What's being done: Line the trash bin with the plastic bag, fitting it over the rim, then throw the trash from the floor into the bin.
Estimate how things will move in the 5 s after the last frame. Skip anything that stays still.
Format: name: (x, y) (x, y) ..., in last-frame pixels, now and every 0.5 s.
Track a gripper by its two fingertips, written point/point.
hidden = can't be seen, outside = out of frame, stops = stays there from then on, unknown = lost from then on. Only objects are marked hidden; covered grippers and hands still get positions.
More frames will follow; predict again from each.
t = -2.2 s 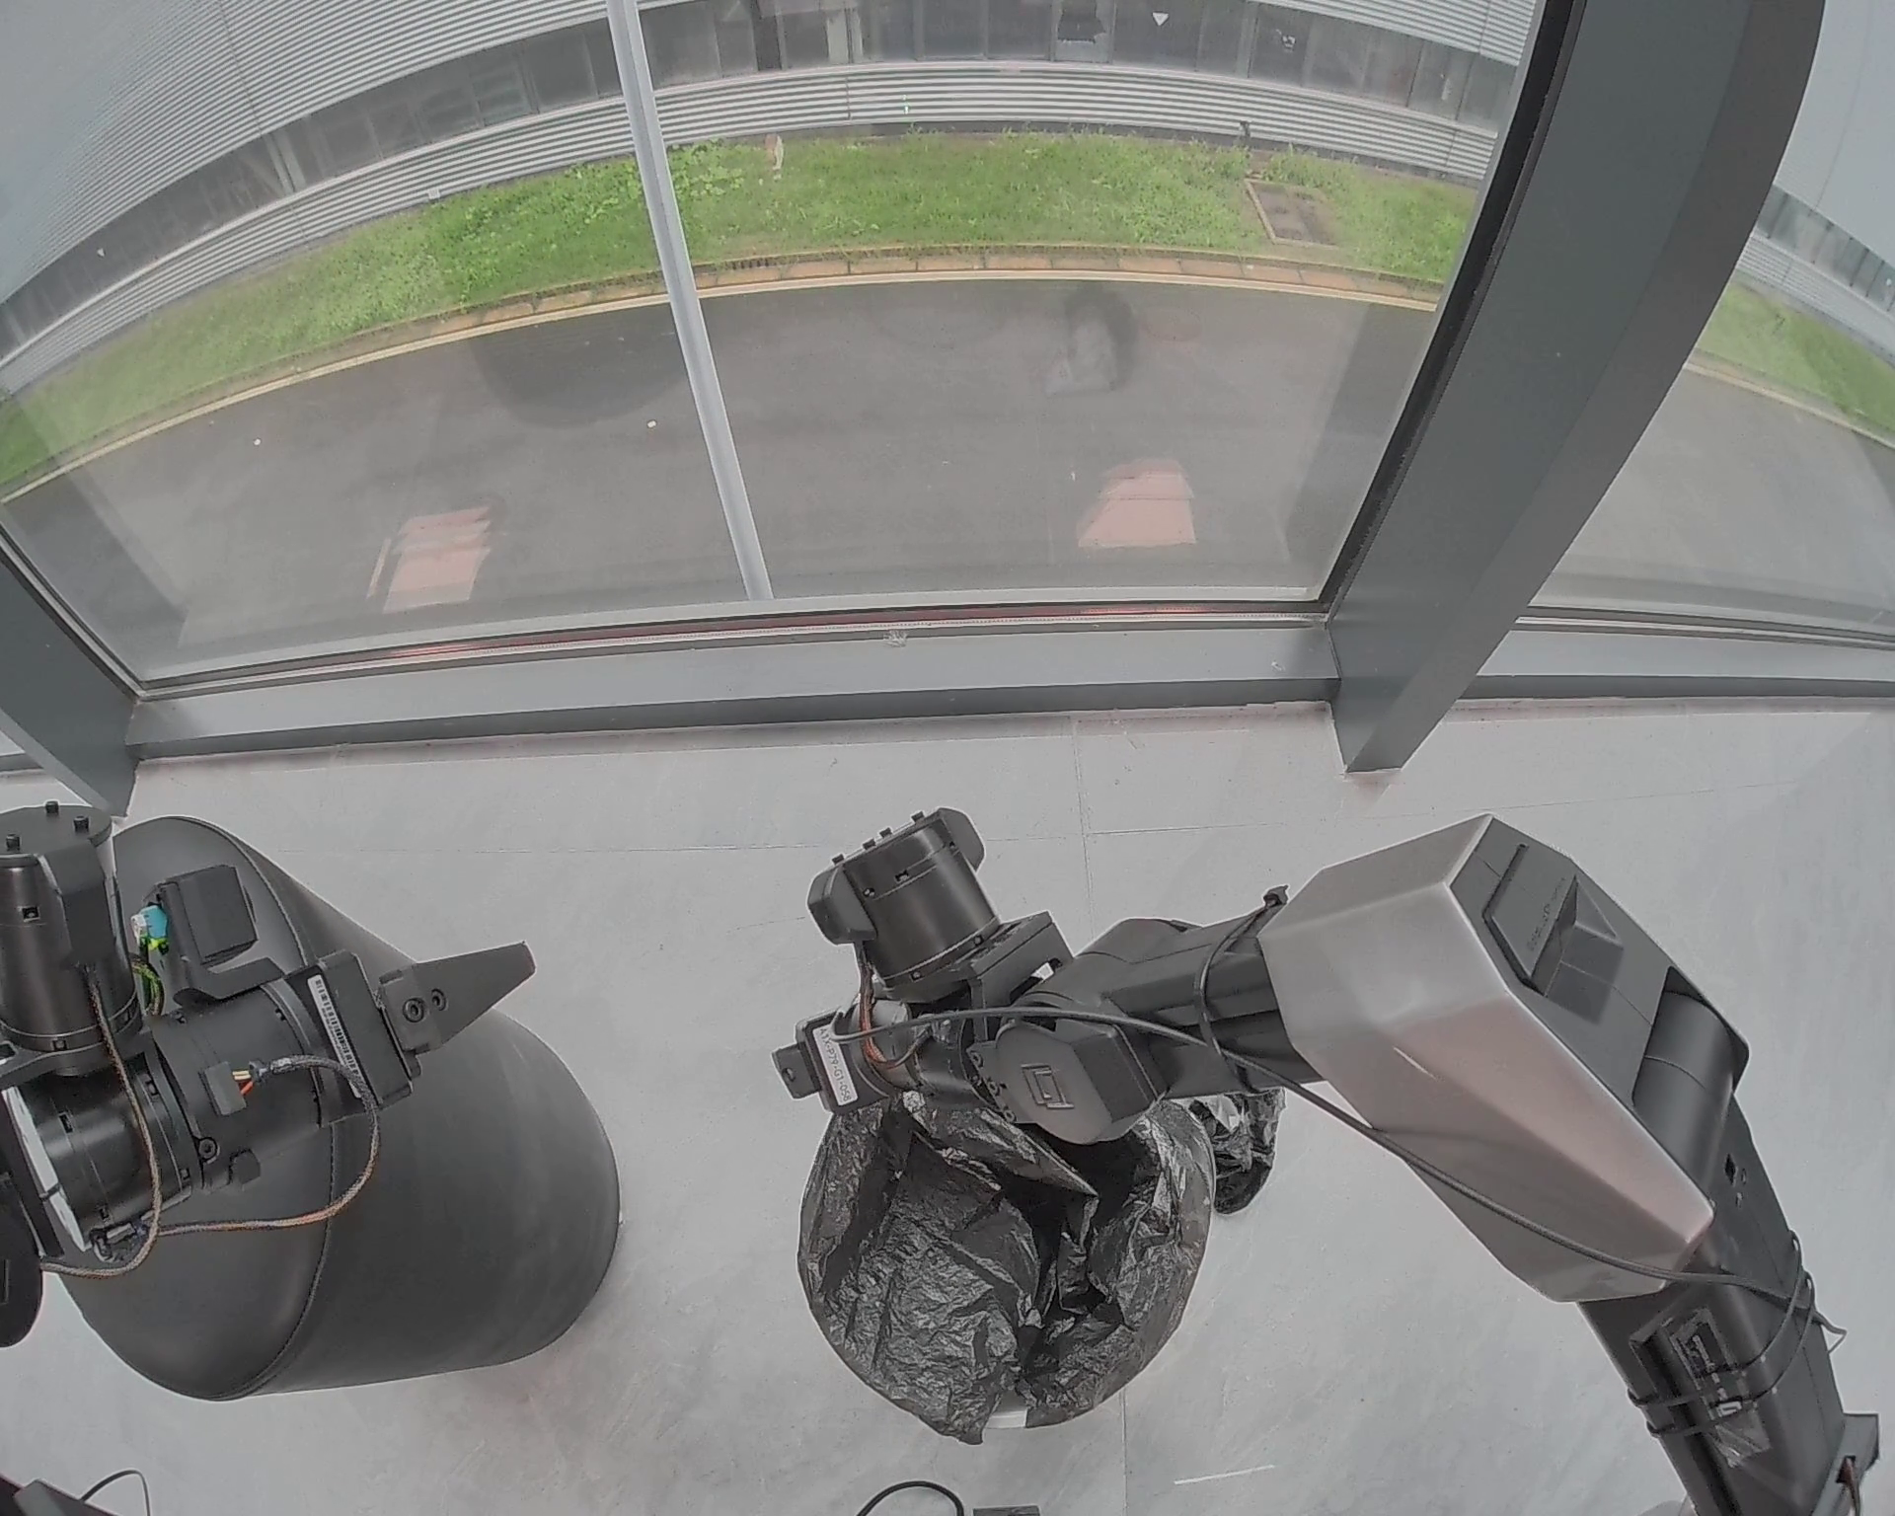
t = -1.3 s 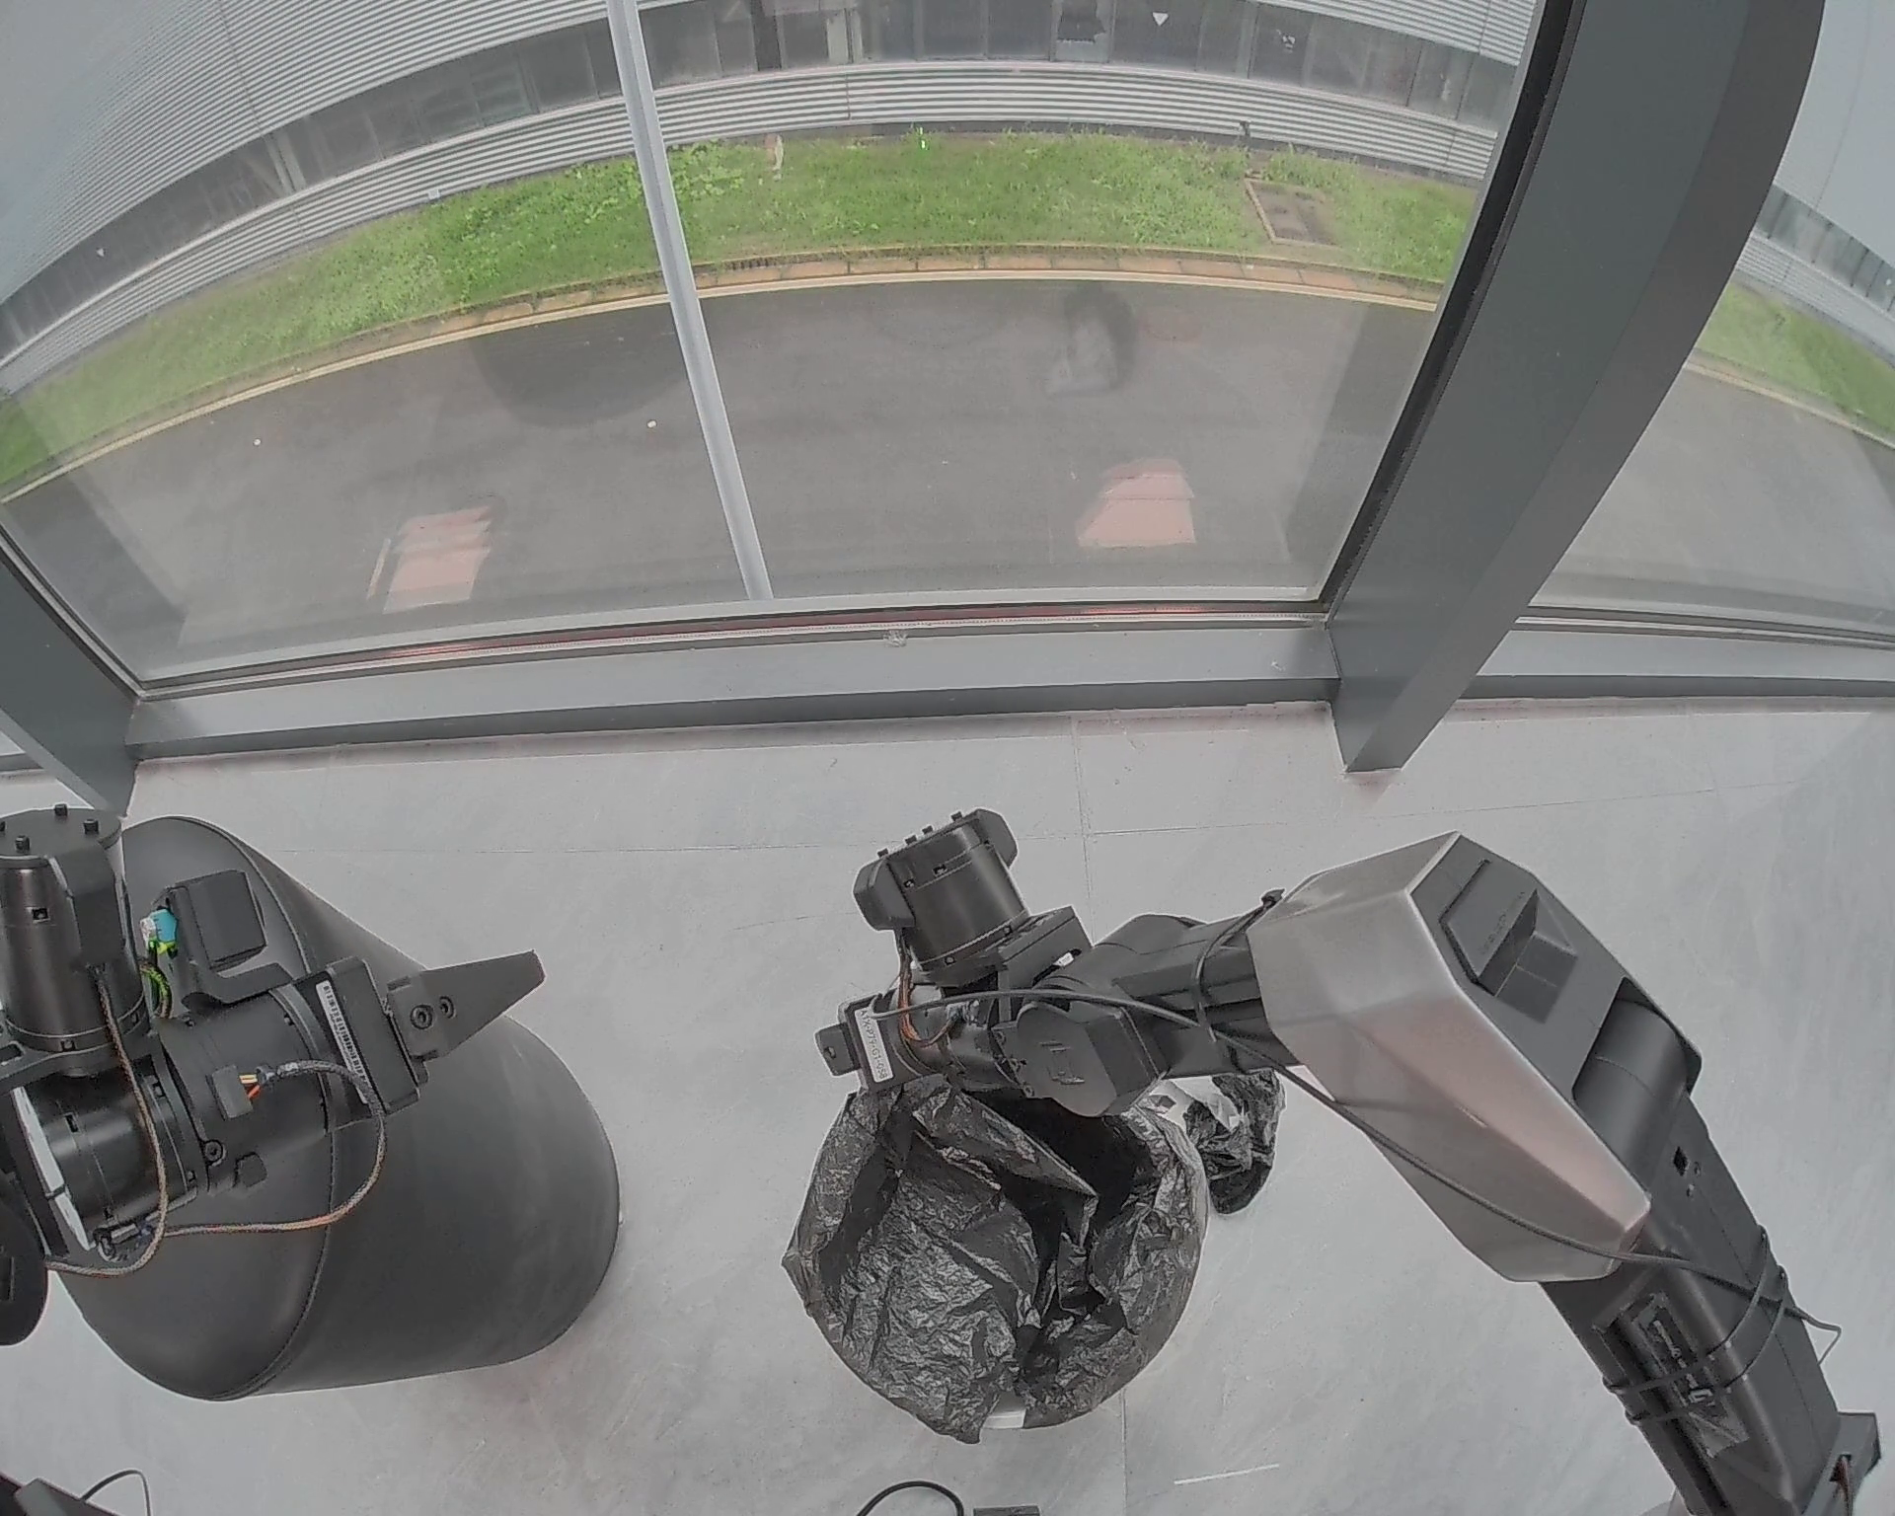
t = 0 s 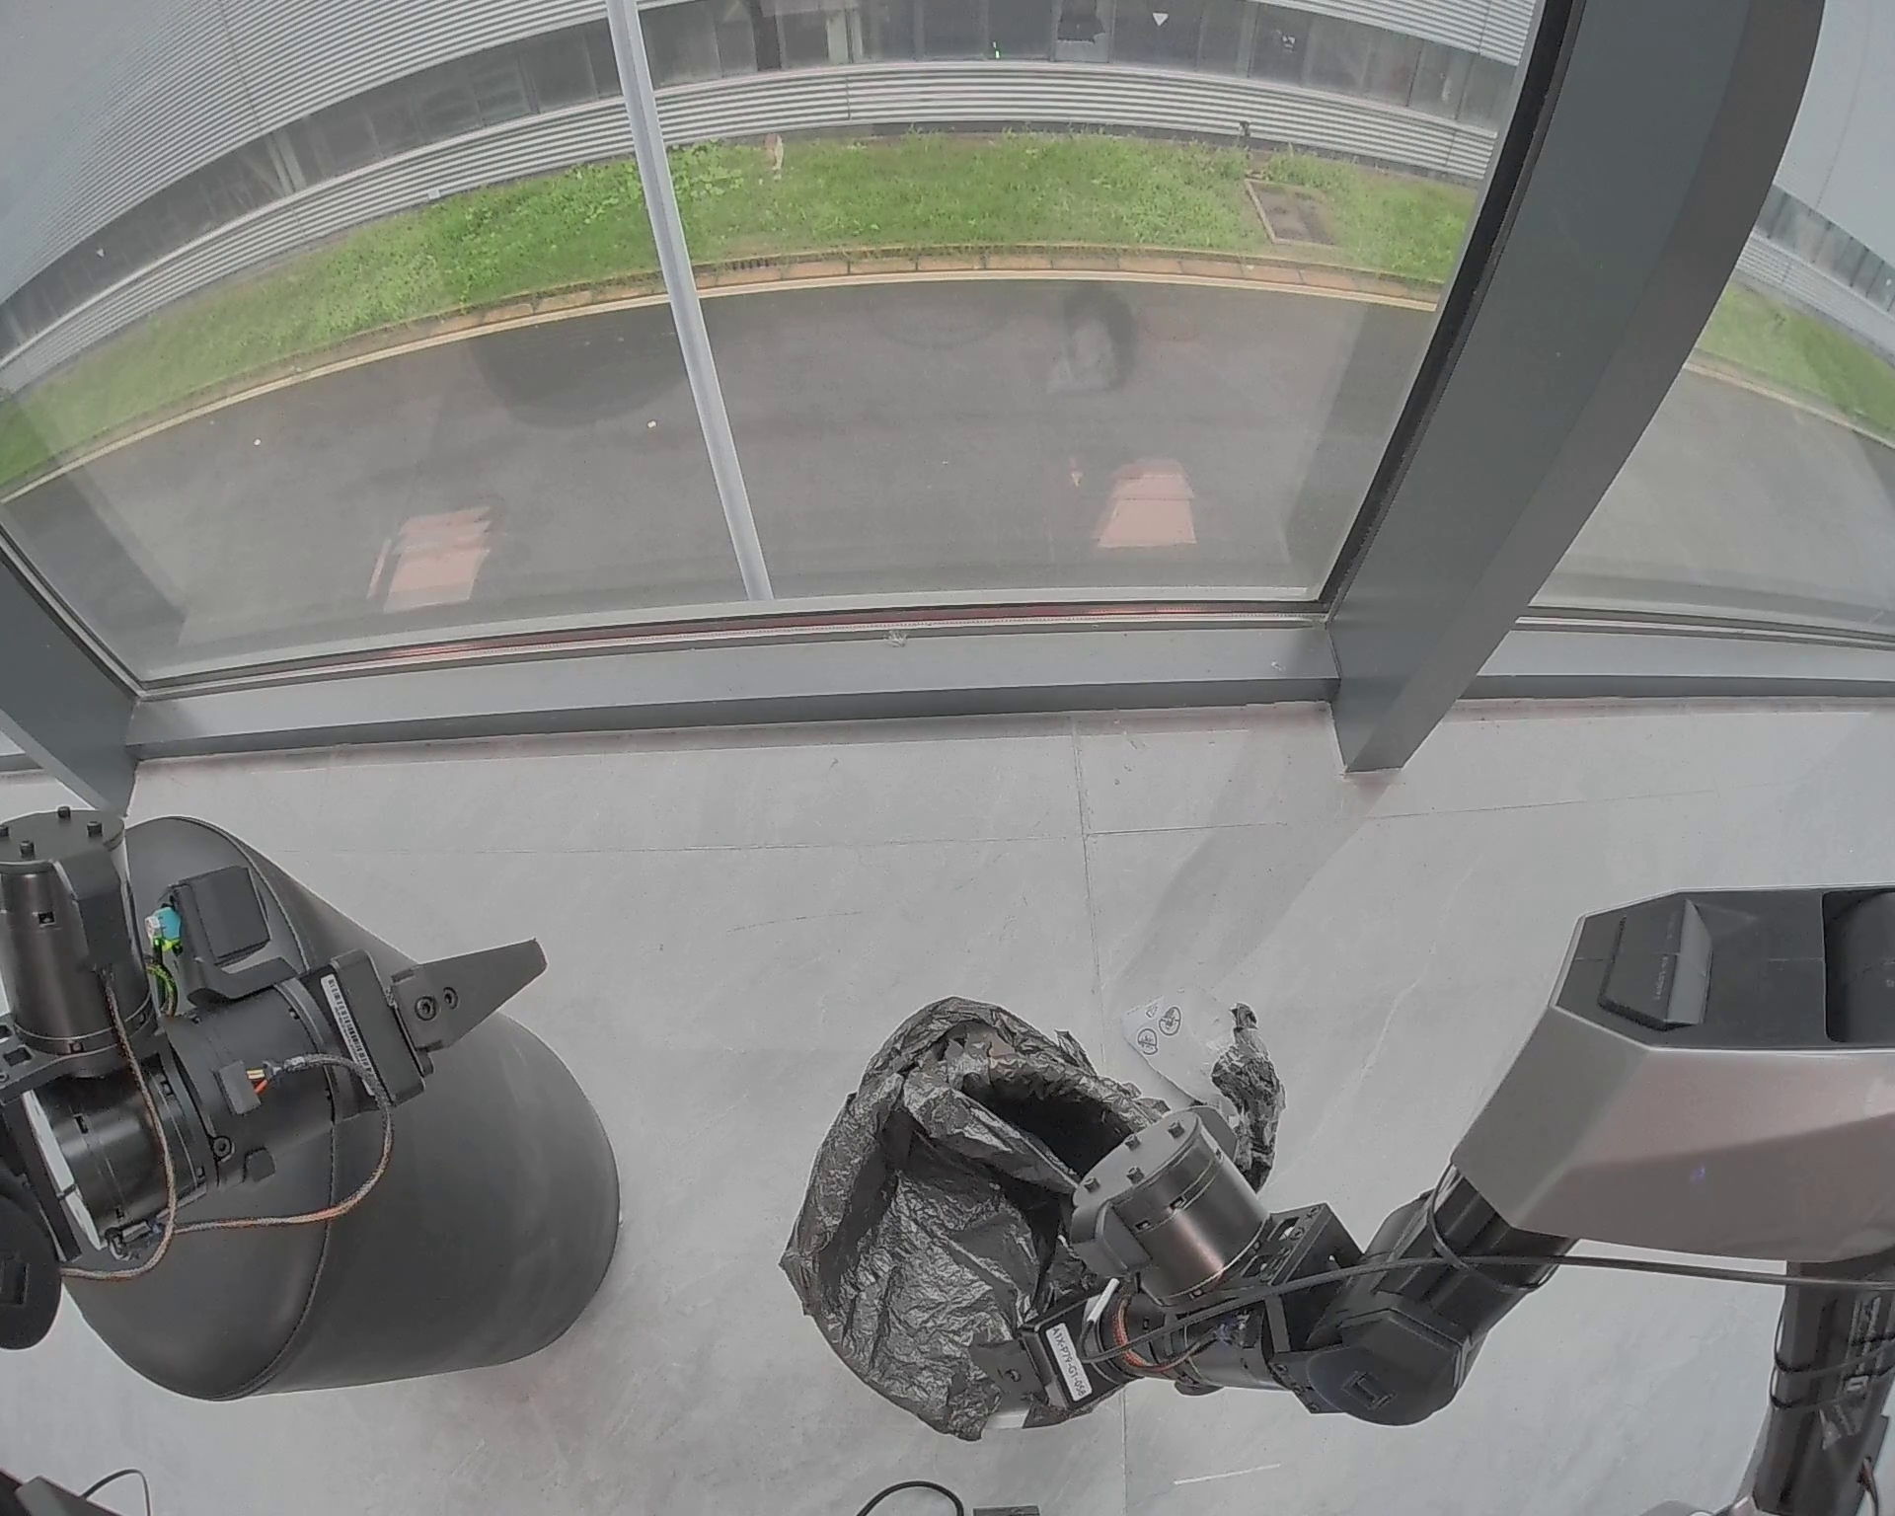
robot's right gripper: (981, 1344)/(1118, 1275) (981, 1359)/(1114, 1286) (960, 1330)/(1091, 1261) (951, 1318)/(1084, 1252) (950, 1214)/(1102, 1149) (868, 1145)/(1022, 1095) (848, 1179)/(985, 1104) (901, 1216)/(999, 1090) (912, 1227)/(997, 1094) (892, 1229)/(974, 1098) (882, 1239)/(959, 1117)

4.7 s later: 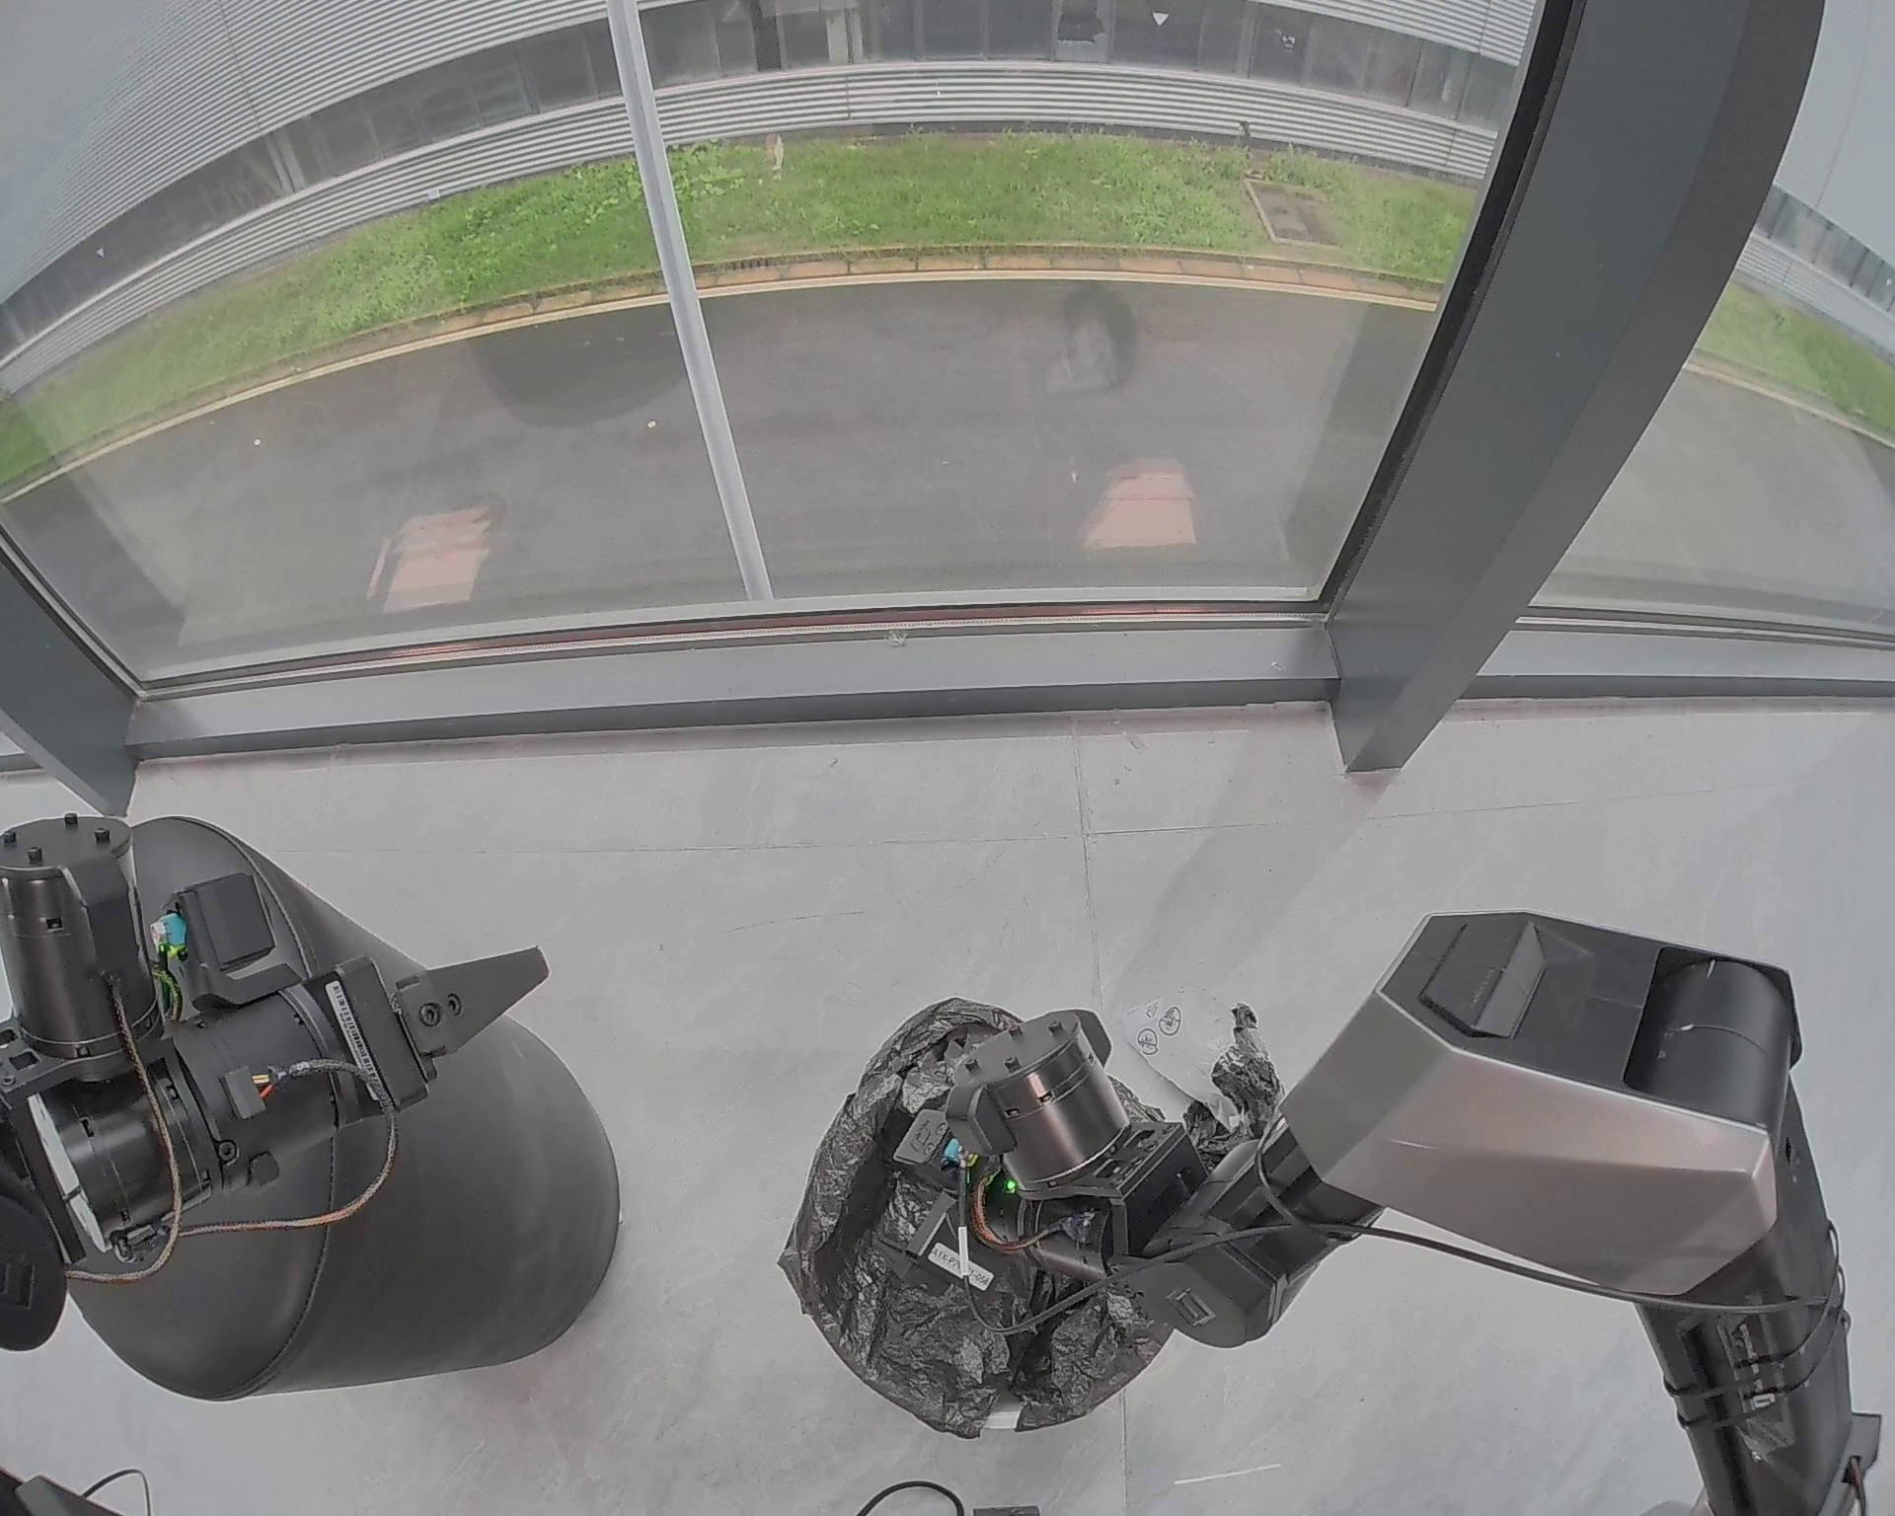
robot's left gripper: (421, 1010)/(543, 970) (423, 1011)/(545, 970) (424, 1012)/(546, 972) (422, 1012)/(543, 971) (384, 976)/(497, 932) (199, 994)/(284, 988) (88, 1201)/(179, 1264) (101, 1295)/(221, 1361) (74, 1295)/(210, 1352) (106, 1299)/(246, 1376) (119, 1305)/(257, 1380)
robot's right gripper: (885, 1233)/(965, 1105) (877, 1235)/(954, 1114) (871, 1237)/(951, 1122) (865, 1218)/(969, 1117) (960, 1183)/(1085, 1072) (1096, 1039)/(1249, 935) (1312, 875)/(1495, 822) (1437, 848)/(1619, 813) (1529, 837)/(1701, 806) (1554, 831)/(1722, 790) (1482, 842)/(1655, 790)

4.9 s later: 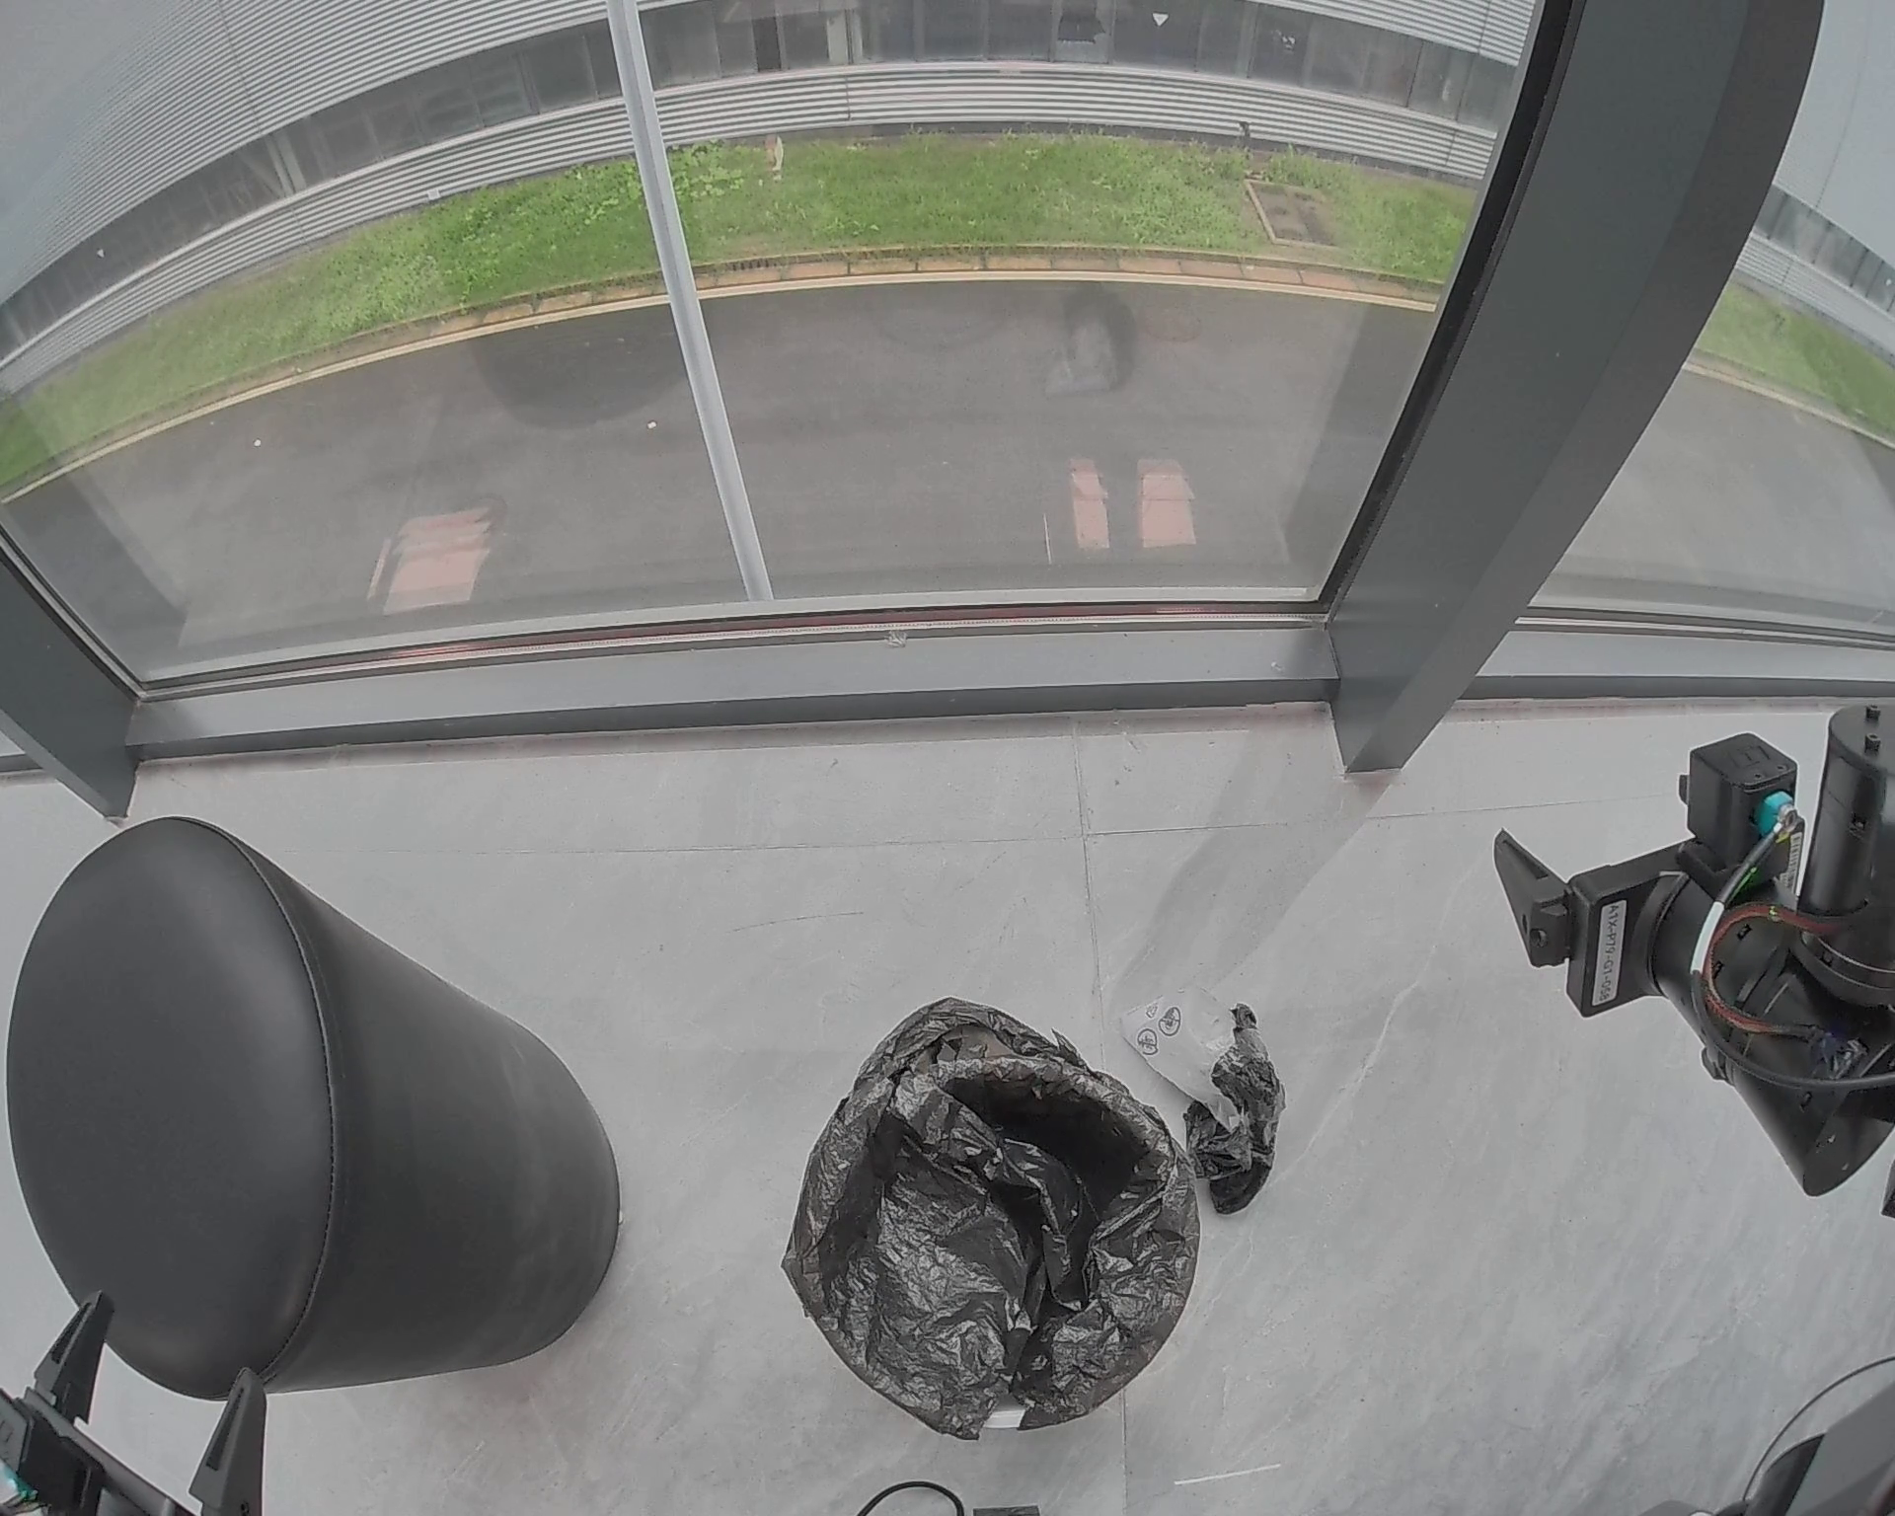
crumpled black and clear plastic trash: (1217, 1098) (1217, 1098) (1217, 1098) (1217, 1098) (1217, 1098) (1217, 1098) (1217, 1098) (1217, 1102) (1214, 1102) (1203, 1050) (1192, 999)
robot's right gripper: (1510, 838)/(1682, 789) (1333, 766)/(1498, 738) (1222, 727)/(1370, 701) (1132, 768)/(1269, 736) (1087, 782)/(1215, 753) (1116, 914)/(1231, 877) (1147, 1074)/(1253, 1028) (1192, 1181)/(1291, 1132) (1247, 1162)/(1255, 1158) (1244, 1144)/(1249, 1142) (1230, 1074)/(1236, 1071)

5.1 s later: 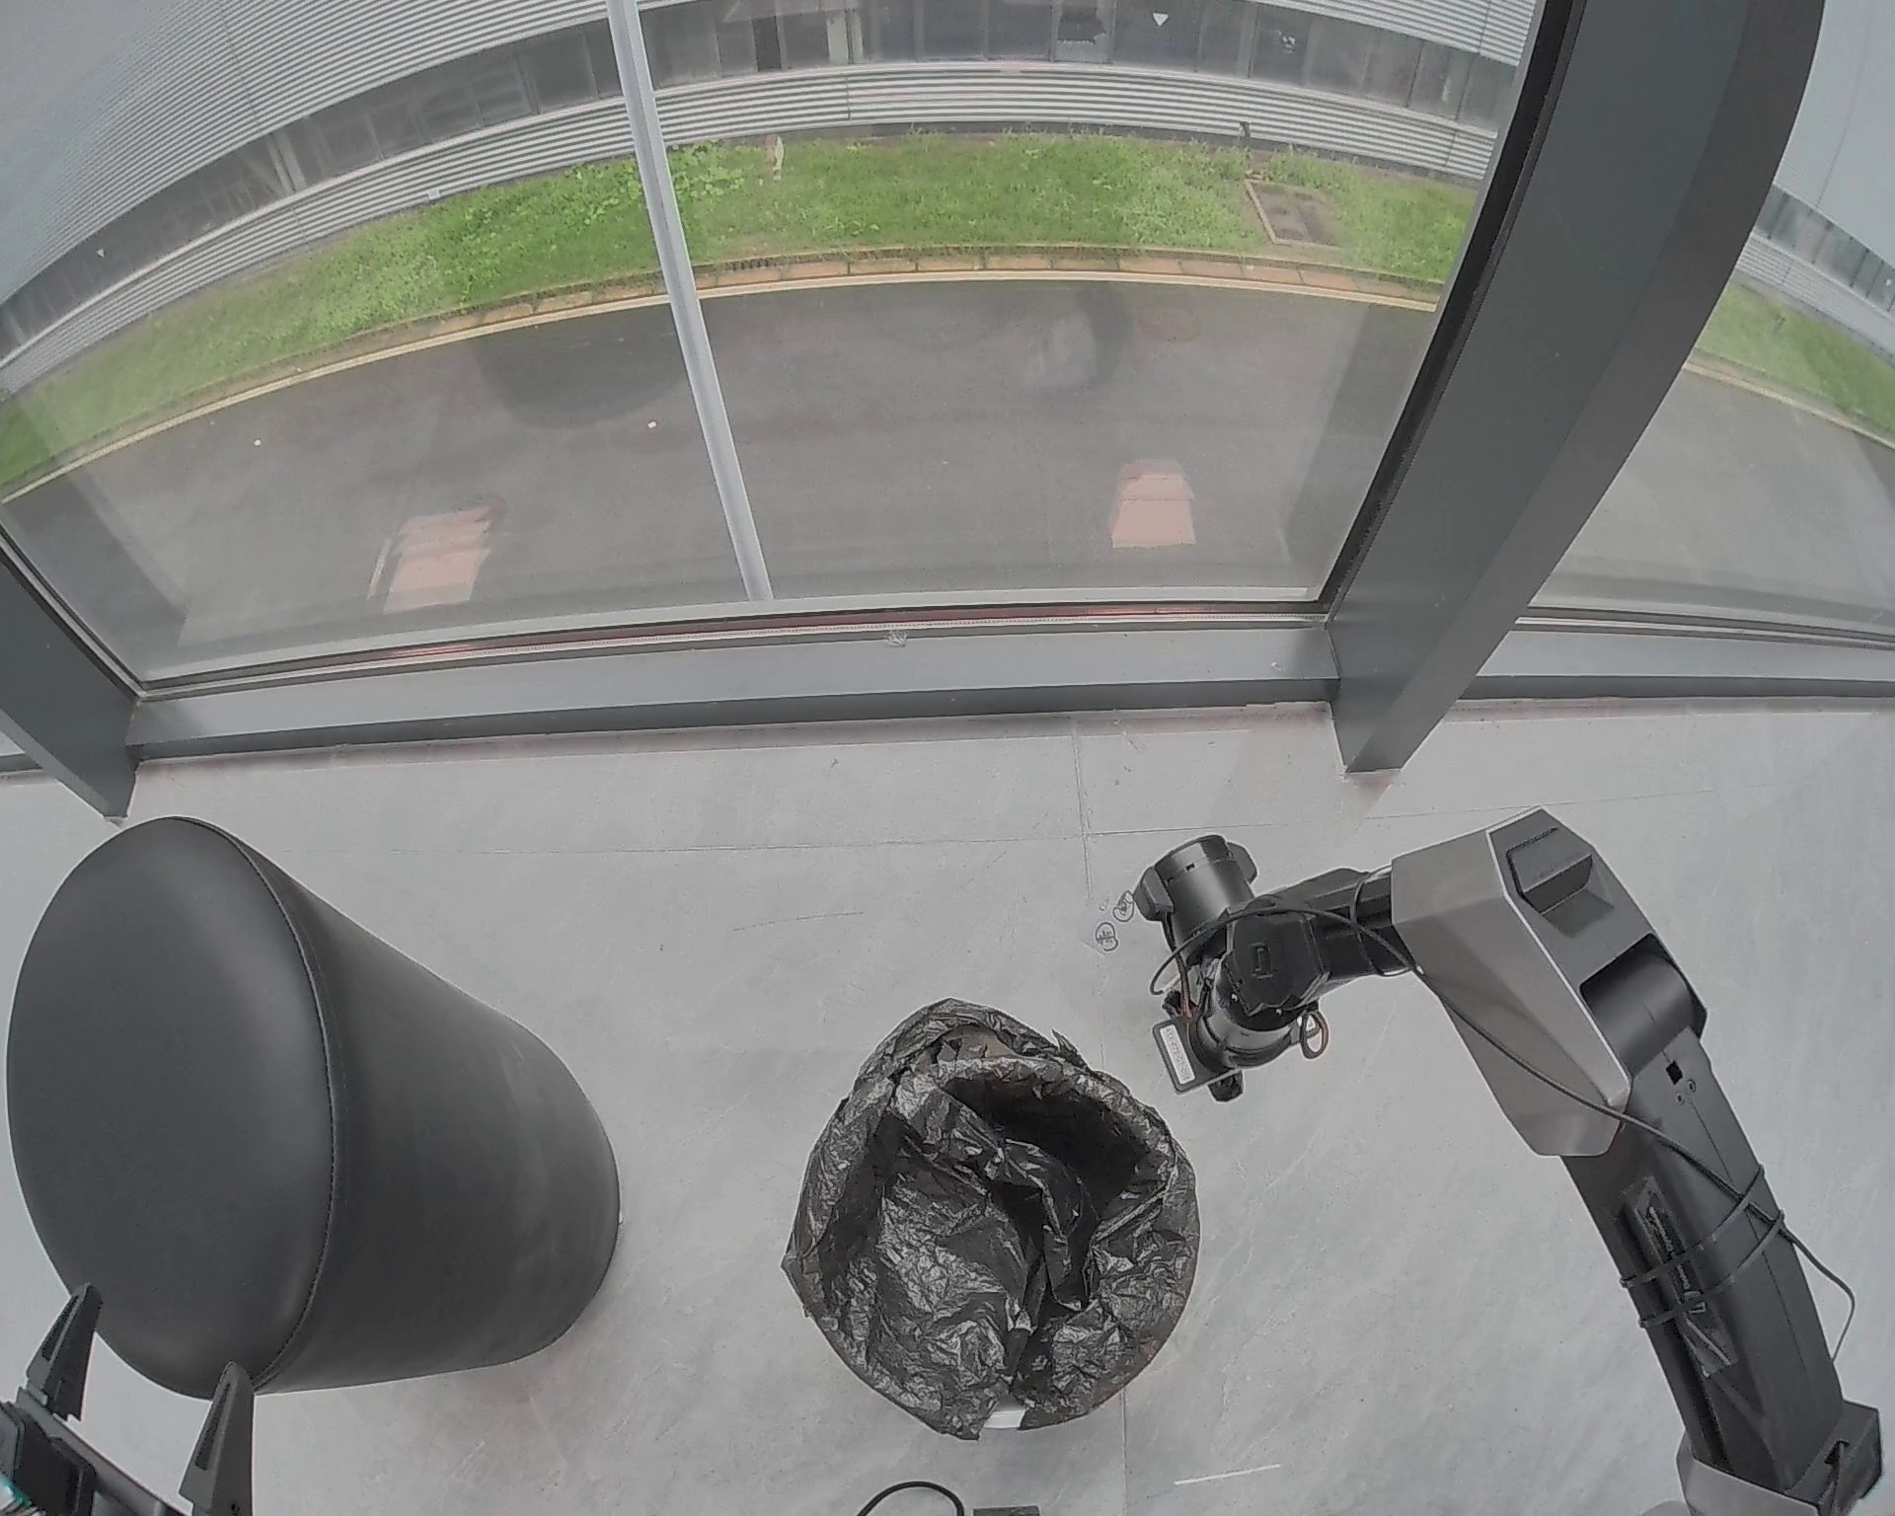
crumpled black and clear plastic trash: (1190, 989) (1131, 949) (1072, 908) (989, 1039) (945, 1164) (967, 1218) (985, 1234) (992, 1235) (1002, 1235) (1021, 1235) (1041, 1235)
robot's right gripper: (1222, 1058)/(1228, 1055) (1186, 973)/(1193, 969) (1166, 970)/(1173, 964) (1109, 1128)/(1116, 1120) (1064, 1241)/(1070, 1232) (1112, 1274)/(1117, 1265) (1109, 1298)/(1119, 1277) (1042, 1348)/(1127, 1198) (974, 1258)/(995, 1227) (931, 1209)/(934, 1204) (939, 1190)/(943, 1184)

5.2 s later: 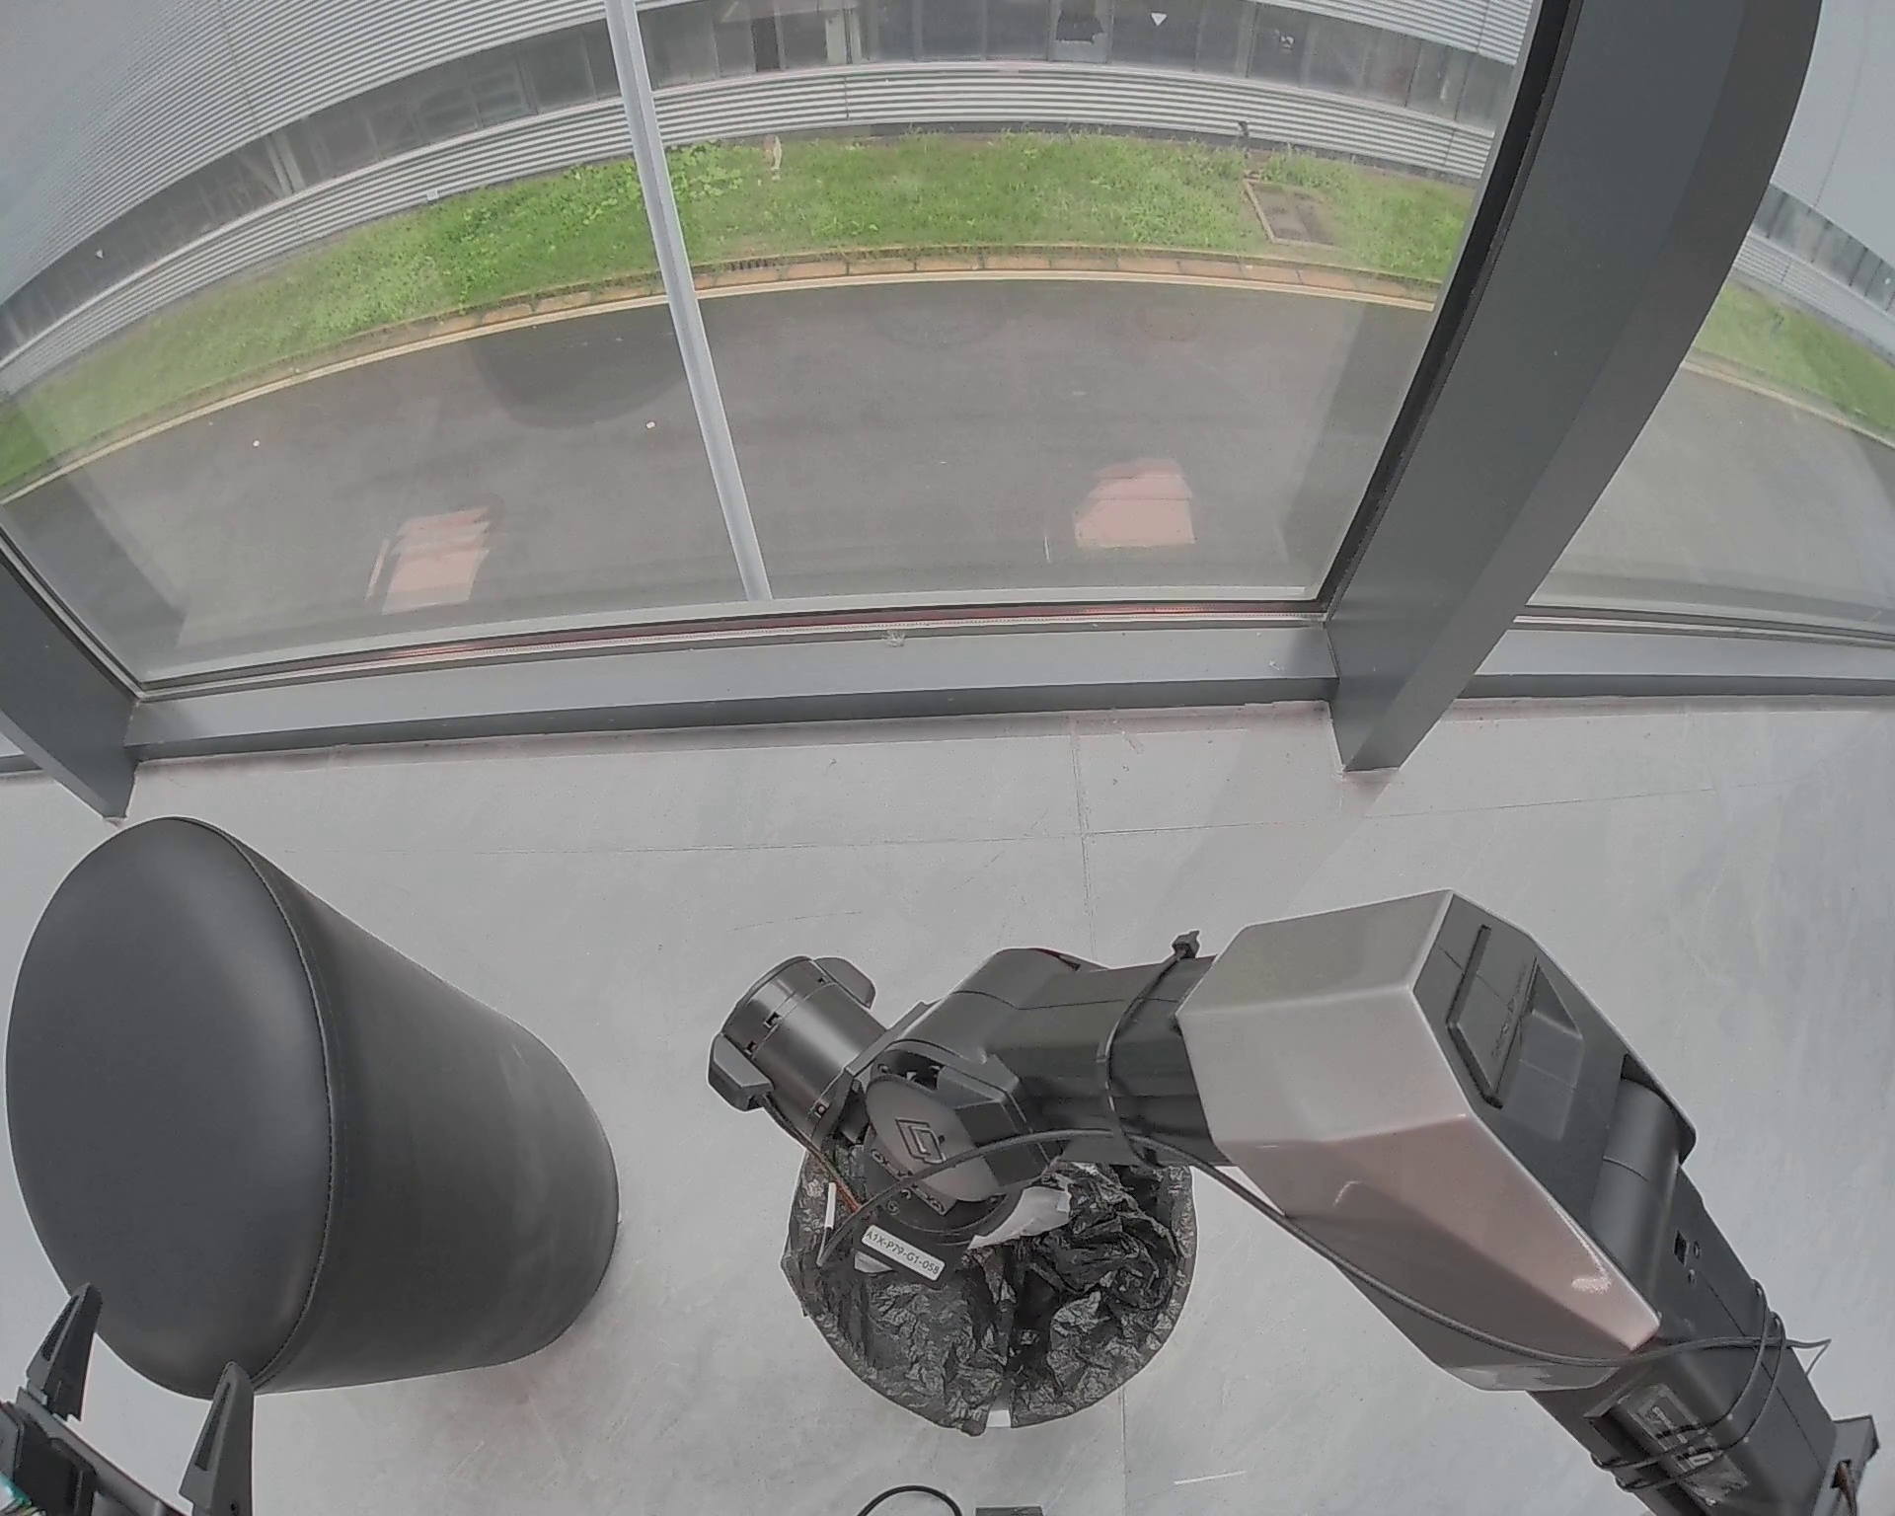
crumpled black and clear plastic trash: (1048, 1235) (1041, 1226) (1034, 1216) (1031, 1211) (1032, 1210) (1033, 1209) (1031, 1208) (1025, 1206) stops
robot's right gripper: (952, 1185)/(955, 1179) (957, 1183)/(960, 1178) (967, 1173)/(970, 1168) (964, 1166)/(968, 1161) (982, 1168)/(985, 1163) (984, 1183)/(987, 1178) (962, 1154)/(965, 1150) (966, 1158)/(969, 1153) (1039, 1196)/(1042, 1191) (1019, 1216)/(1022, 1211) (1026, 1230)/(1029, 1225)

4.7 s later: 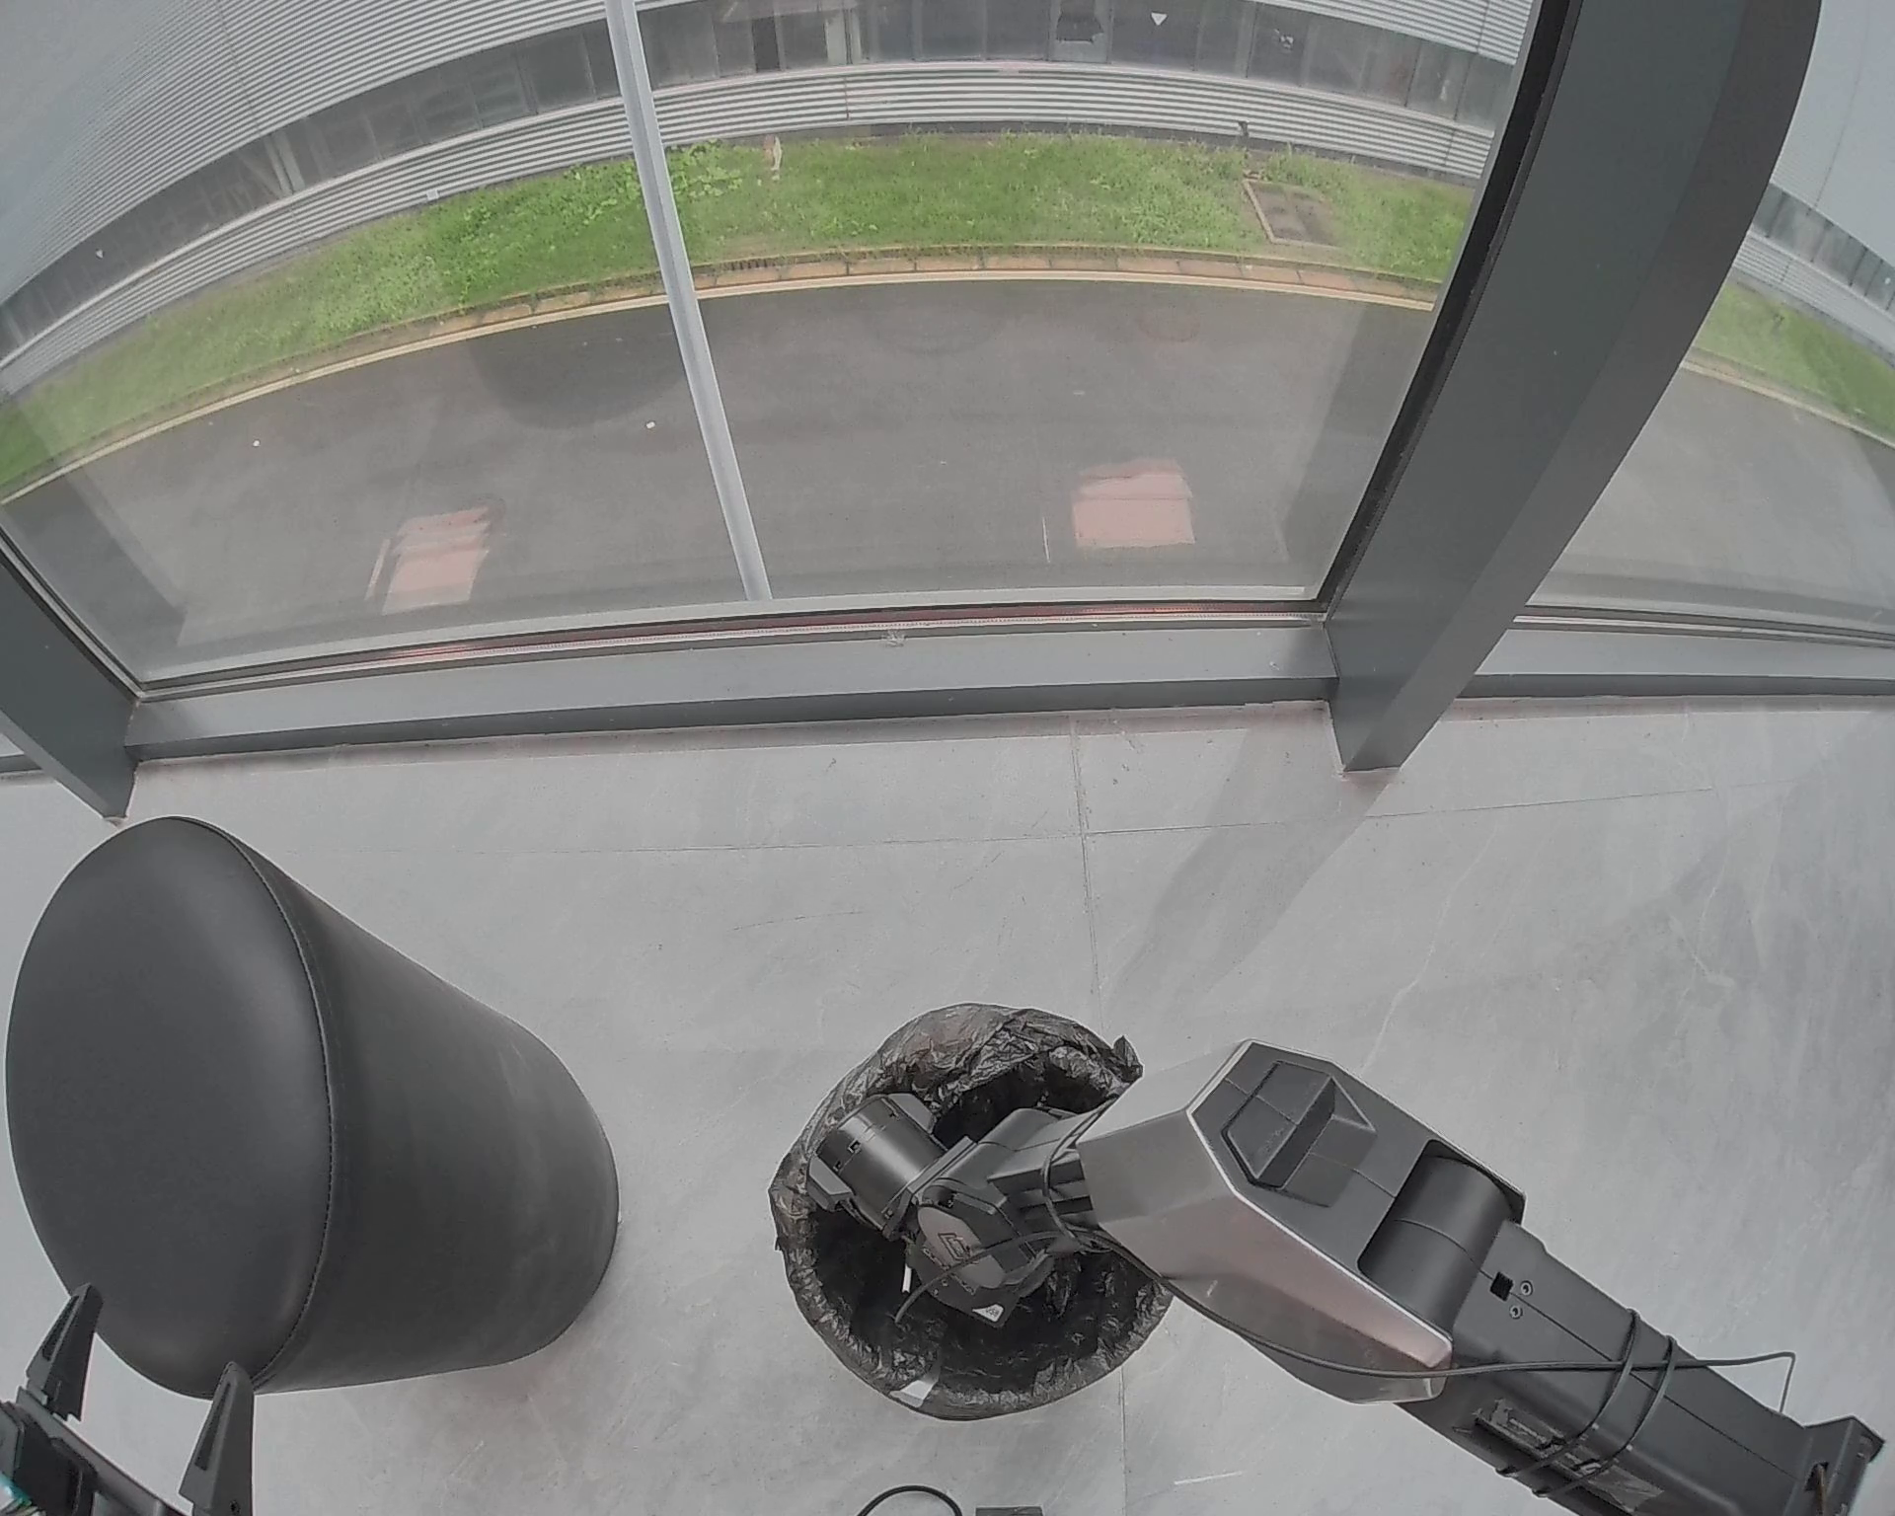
robot's right gripper: (1024, 1232)/(1026, 1227) (1010, 1203)/(1012, 1198) (971, 1088)/(975, 1082) (939, 982)/(943, 976) (947, 860)/(953, 852) (1456, 605)/(1462, 597) outside outside stops

